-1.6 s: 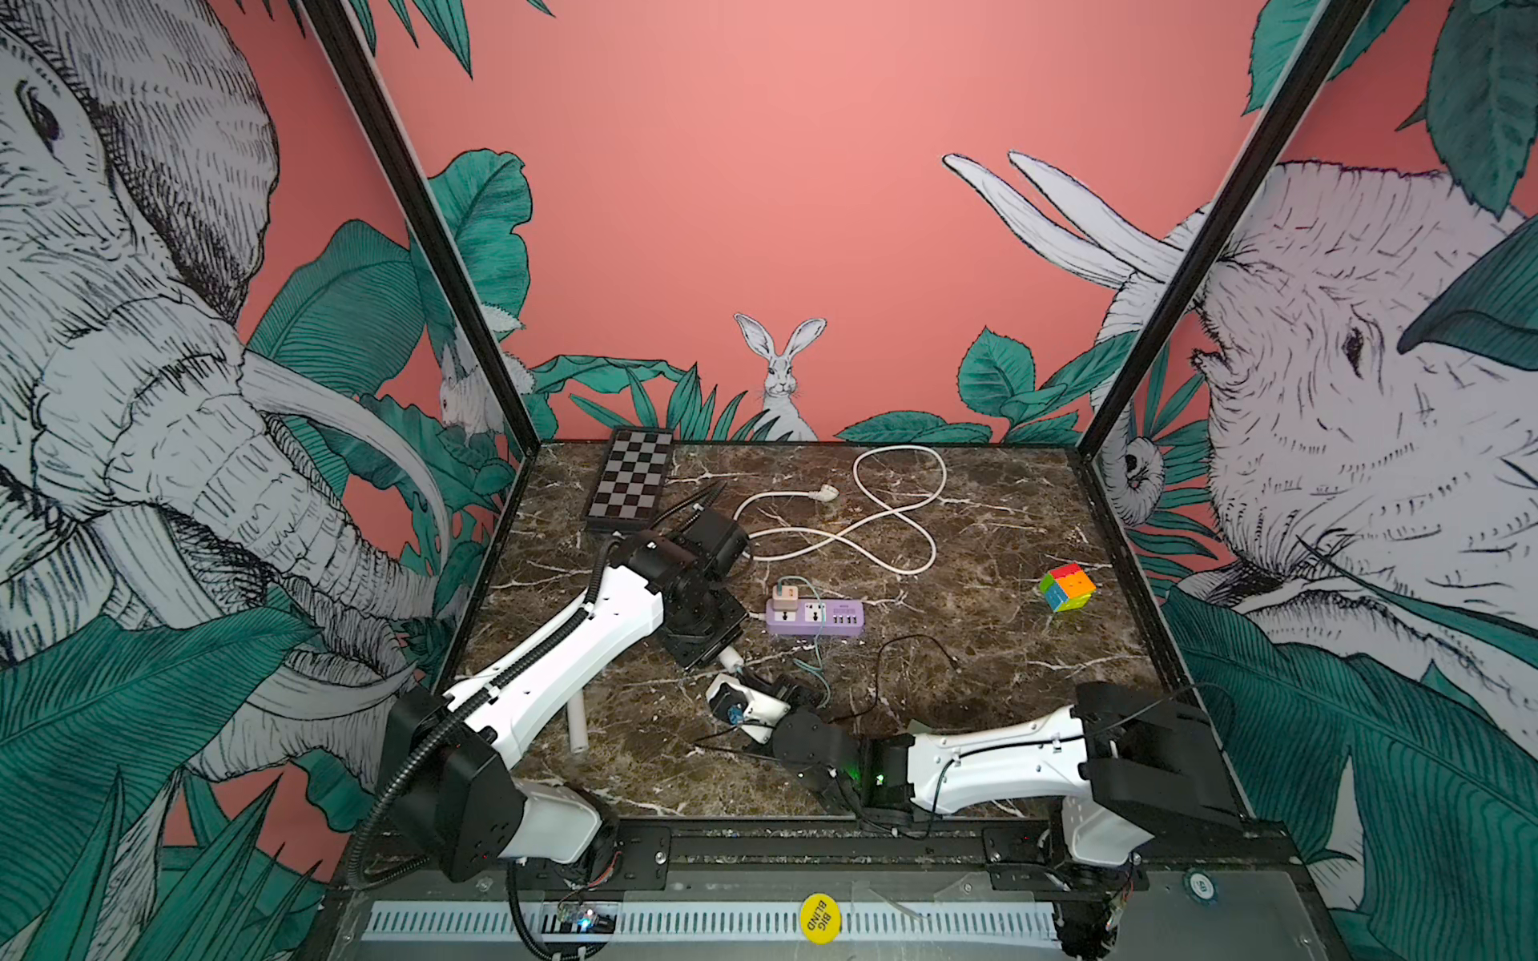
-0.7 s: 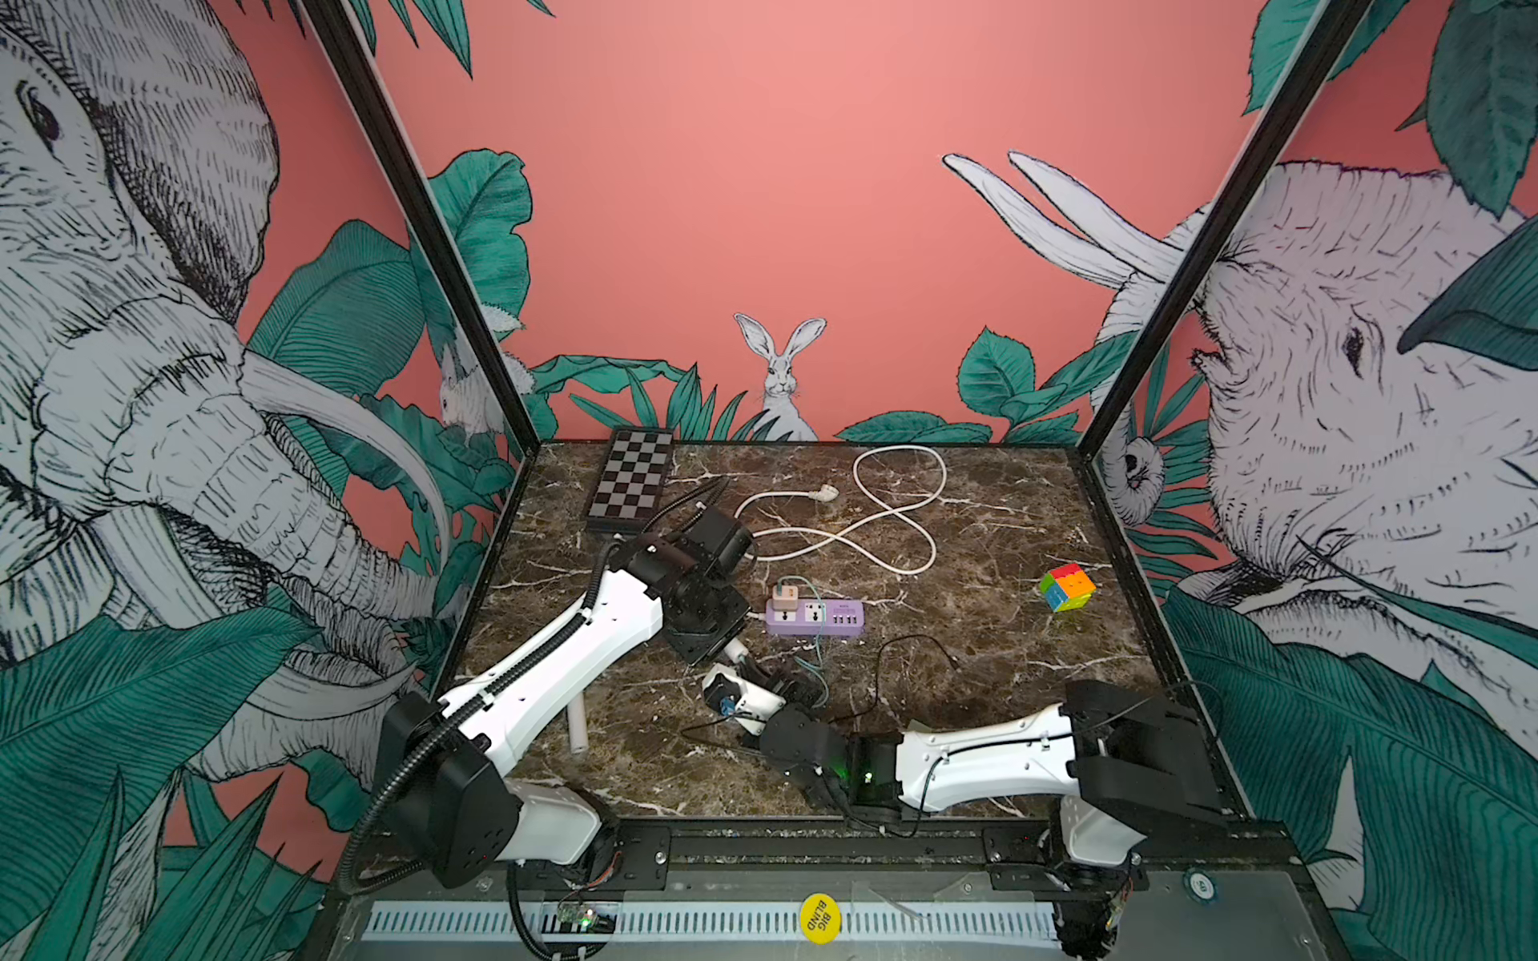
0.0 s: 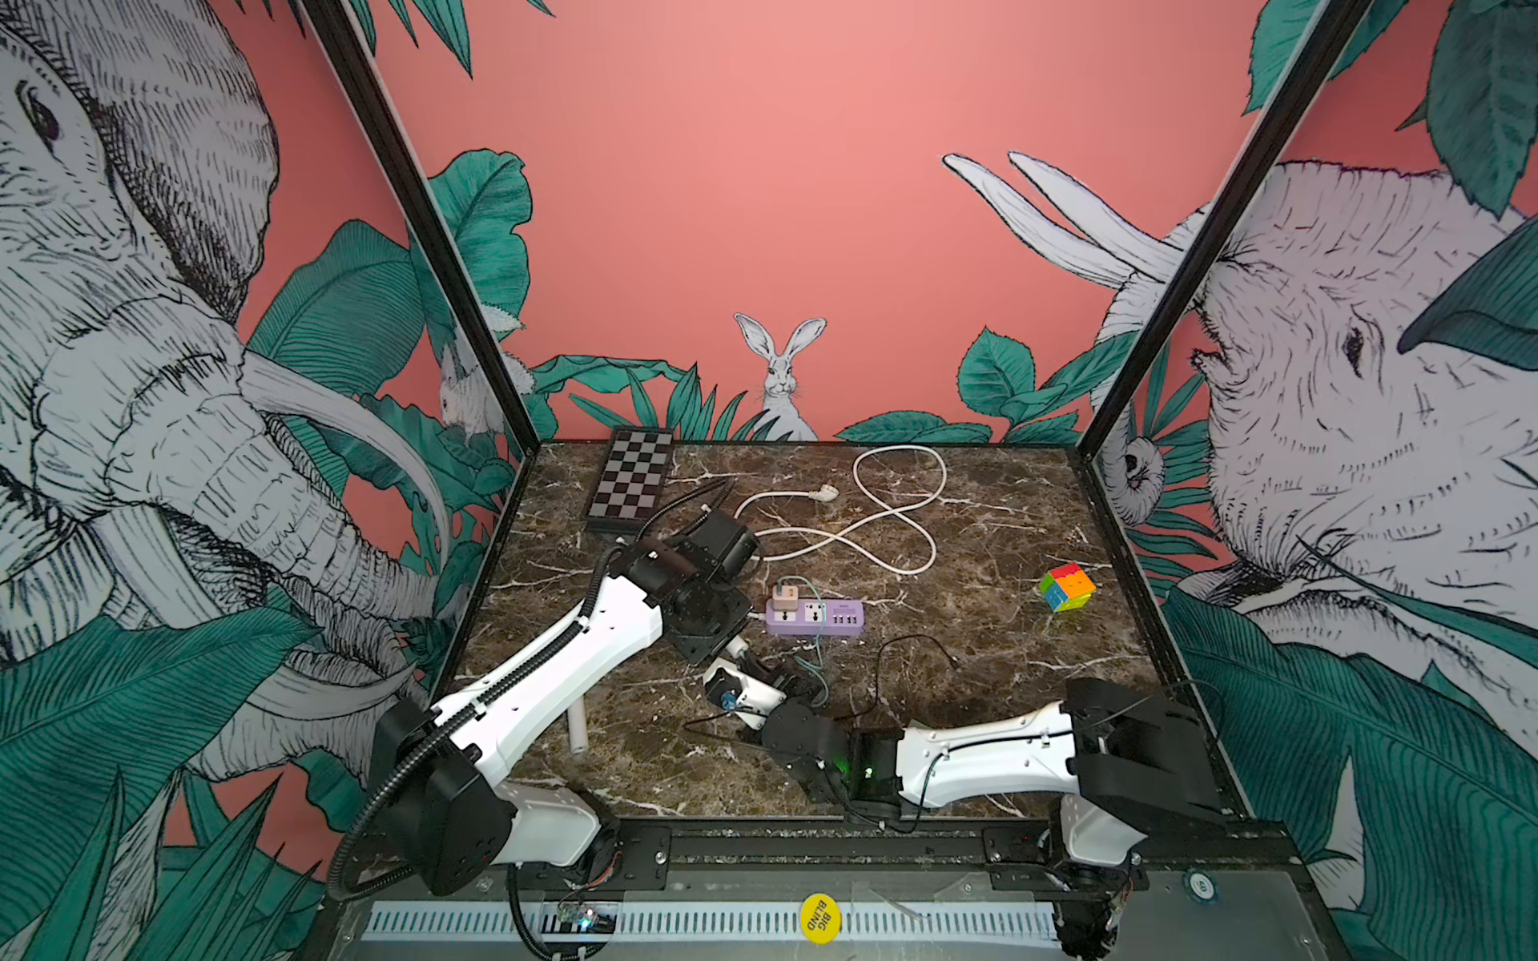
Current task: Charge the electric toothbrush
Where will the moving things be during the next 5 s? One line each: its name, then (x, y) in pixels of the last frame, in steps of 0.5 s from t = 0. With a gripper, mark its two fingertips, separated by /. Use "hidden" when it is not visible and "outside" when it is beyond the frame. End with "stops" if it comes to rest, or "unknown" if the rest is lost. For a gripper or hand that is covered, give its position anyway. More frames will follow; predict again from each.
white electric toothbrush: (707, 622) (705, 625) (682, 634) (654, 617) (668, 622) (680, 625) stops
teal charging cable: (779, 685) (778, 685) (764, 697) (747, 699) (750, 704) stops
robot's left gripper: (723, 647)/(735, 635) (723, 654)/(735, 642) (694, 668)/(706, 657) (658, 645)/(671, 638) (667, 656)/(681, 651) (654, 671)/(693, 657) (653, 645)/(702, 627) (655, 646)/(719, 633) (654, 658)/(719, 644) stops
robot's right gripper: (744, 655)/(744, 654) (742, 662)/(748, 655) (752, 678)/(783, 643) (777, 682)/(814, 641) (785, 689)/(825, 645) (847, 665)/(901, 636) (857, 706)/(914, 689) (864, 717)/(912, 711) (859, 739)/(899, 737) (856, 761)/(882, 760) (861, 763)/(876, 763)

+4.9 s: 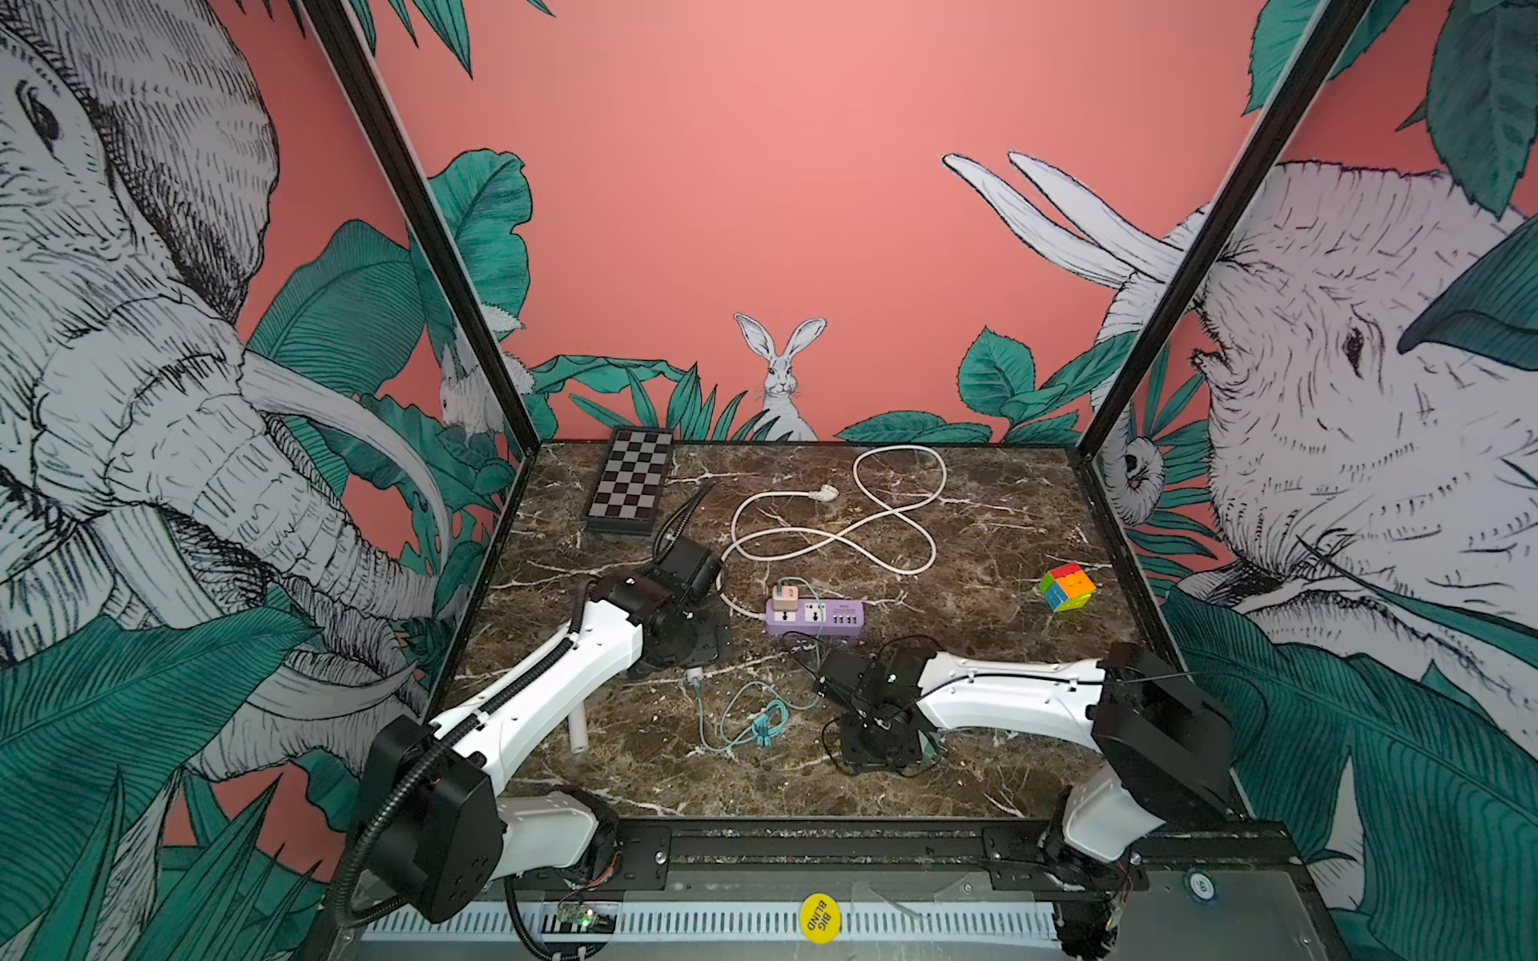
black USB cable: (884, 697) (884, 697) (887, 697) (866, 701) (843, 705) (830, 699) (821, 697) stops
robot's left gripper: (658, 661)/(722, 649) (664, 663)/(727, 650) (671, 667)/(733, 651) (709, 672)/(761, 634) (777, 657)/(824, 622) (784, 669)/(826, 640) (792, 674)/(827, 655) (806, 673)/(827, 663) stops
robot's right gripper: (861, 763)/(876, 763) (876, 753)/(883, 753) (889, 746)/(890, 746) (850, 719)/(851, 719) (808, 715)/(808, 715) (811, 700)/(812, 699) stops

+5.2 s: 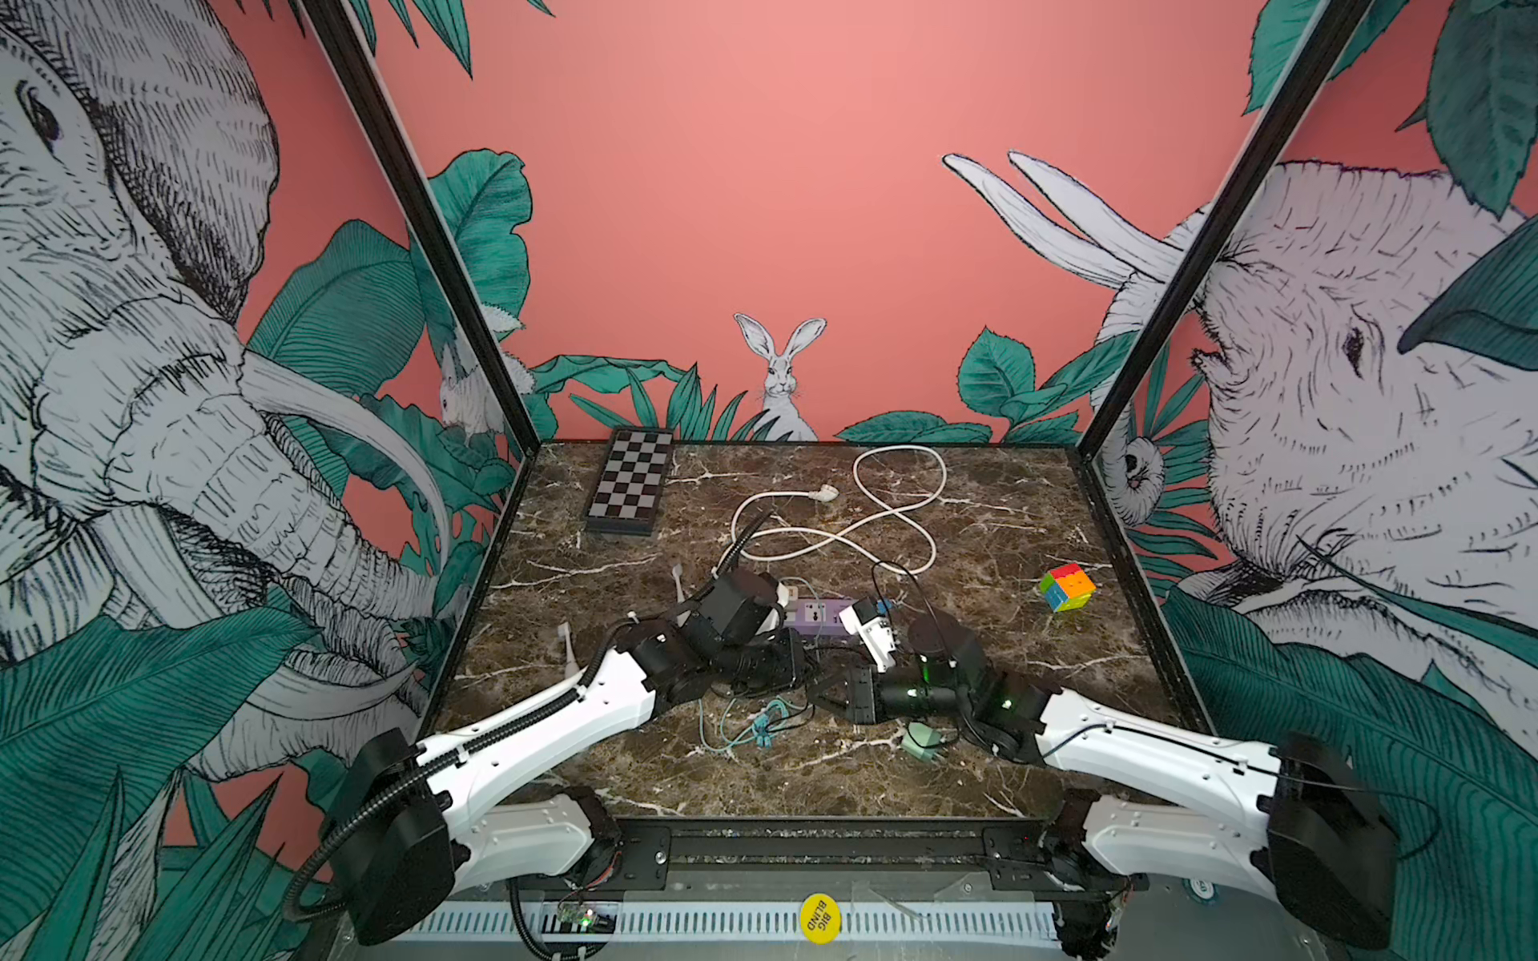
black USB cable: (817, 692) (831, 680) (829, 683) (827, 686) (823, 687) (819, 687) (817, 687) (817, 687) (817, 687) (824, 680) (860, 665)
robot's left gripper: (812, 672)/(819, 670) (794, 661)/(800, 656) (803, 657)/(808, 650) (802, 654)/(806, 647) (804, 652)/(807, 645) (802, 649)/(805, 642) (798, 647)/(802, 640) (799, 648)/(802, 641) (798, 647)/(801, 640) (790, 657)/(806, 627) (764, 642)/(809, 603)
robot's right gripper: (808, 697)/(814, 697) (835, 691)/(851, 684) (812, 678)/(829, 663) (804, 666)/(819, 654) (799, 662)/(811, 654) (795, 658)/(804, 652) (793, 655)/(800, 650) (797, 653)/(800, 651) (798, 652)/(799, 651) (808, 645)/(808, 645) (892, 617)/(892, 617)

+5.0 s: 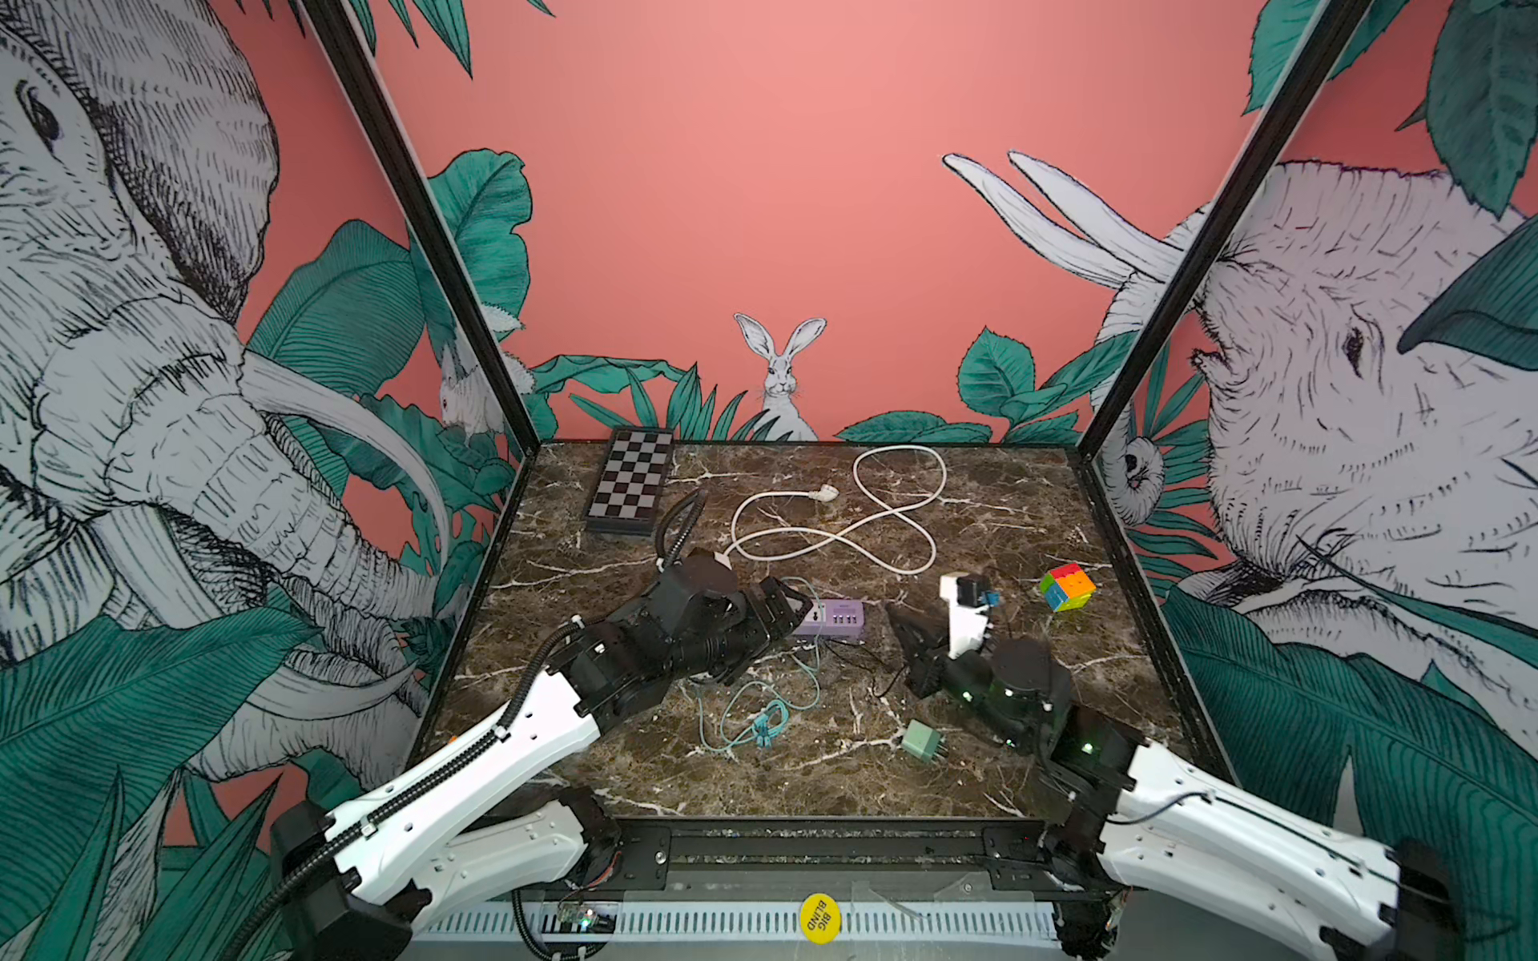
black USB cable: (860, 665) (934, 647) (973, 659) (998, 680) (1011, 689) (1018, 690) (1021, 690) (1021, 690) (1014, 693) stops
robot's left gripper: (764, 642)/(809, 603) (803, 679)/(865, 686) (876, 689)/(918, 746) (908, 701)/(918, 769) (929, 712)/(924, 776) (934, 707)/(929, 763) (928, 722)/(924, 764) (921, 731)/(920, 760) (878, 709)/(889, 734) (838, 737)/(856, 757) (844, 727)/(868, 754)
robot's right gripper: (892, 617)/(892, 617) (998, 556)/(999, 556) (1025, 566)/(1026, 566) (1050, 579)/(1051, 579) (1060, 588)/(1061, 588) (1069, 587)/(1070, 587) (1075, 586)/(1076, 586) (1075, 589)/(1076, 588) (1065, 594)/(1066, 594) (1038, 606)/(1039, 606) (1039, 609)/(1040, 609)

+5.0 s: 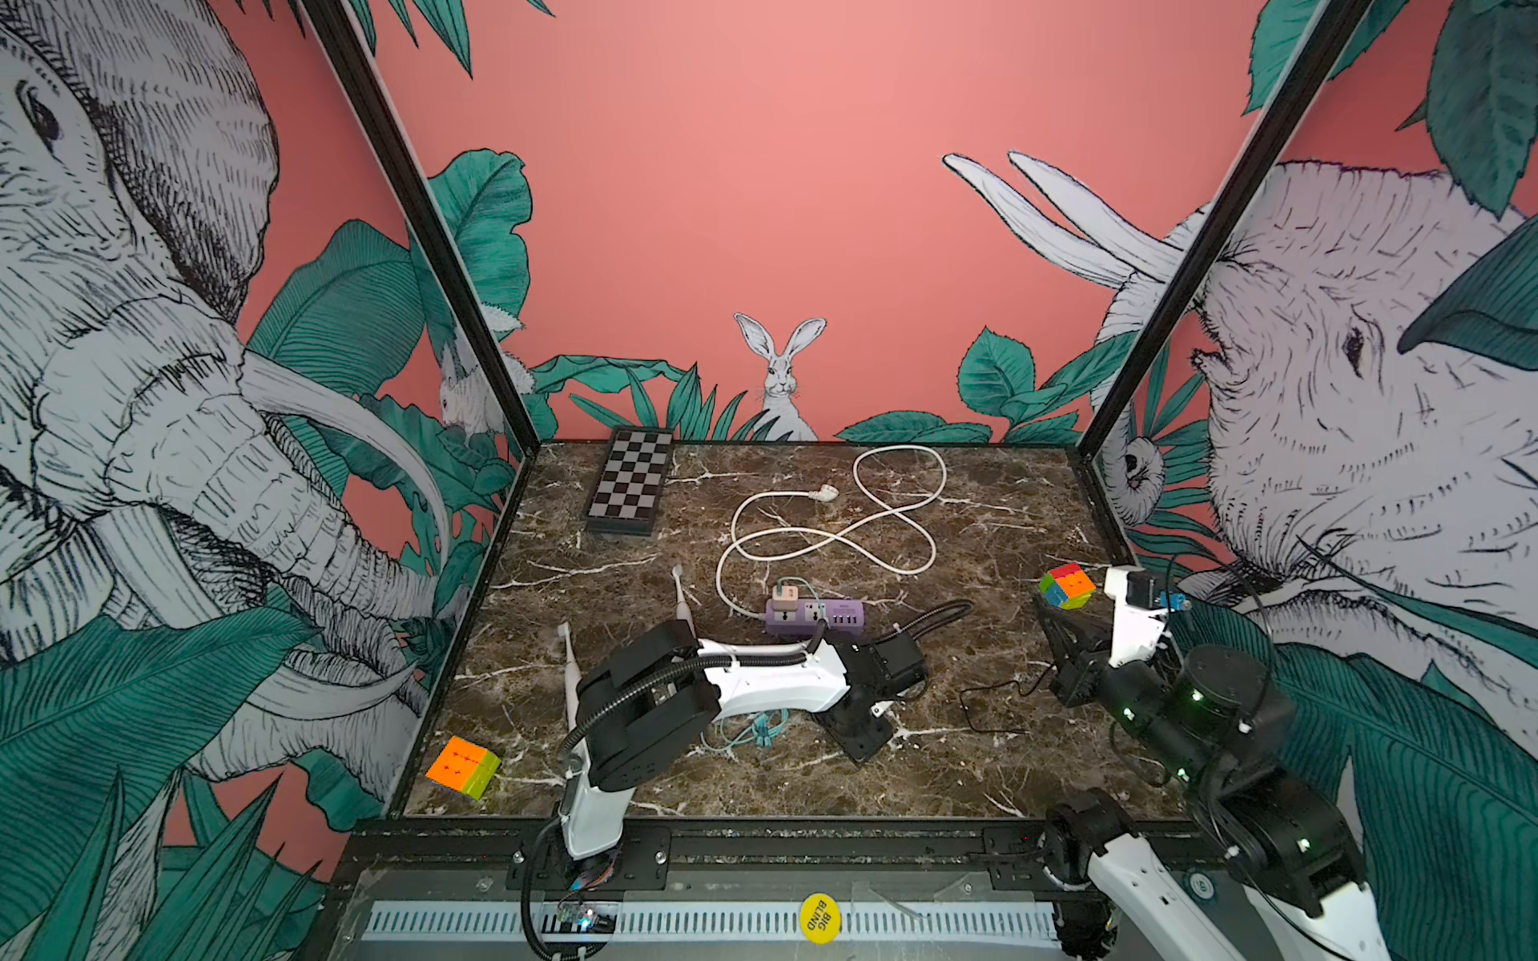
black USB cable: (1004, 694) (1004, 694) (1002, 696) (1000, 697) (977, 693) (939, 695) (897, 699) (886, 701) stops
green USB power adapter: hidden (853, 738) hidden hidden (836, 586) (834, 586) (830, 590) (821, 607) stops
robot's left gripper: (844, 727)/(868, 754) (848, 711)/(874, 741) (851, 719)/(867, 739) (846, 647)/(871, 660) (827, 586)/(853, 574) (818, 570)/(841, 552) (816, 587)/(839, 568) (808, 612)/(829, 591) stops
robot's right gripper: (1039, 609)/(1040, 609) (1042, 612)/(1043, 612) (1042, 615)/(1043, 615) (1032, 620)/(1033, 619) (978, 609)/(978, 608) (922, 620)/(923, 620) (882, 630)/(882, 629) (878, 652)/(879, 651) (841, 648)/(841, 647) (859, 632)/(860, 631) (843, 646)/(843, 645)

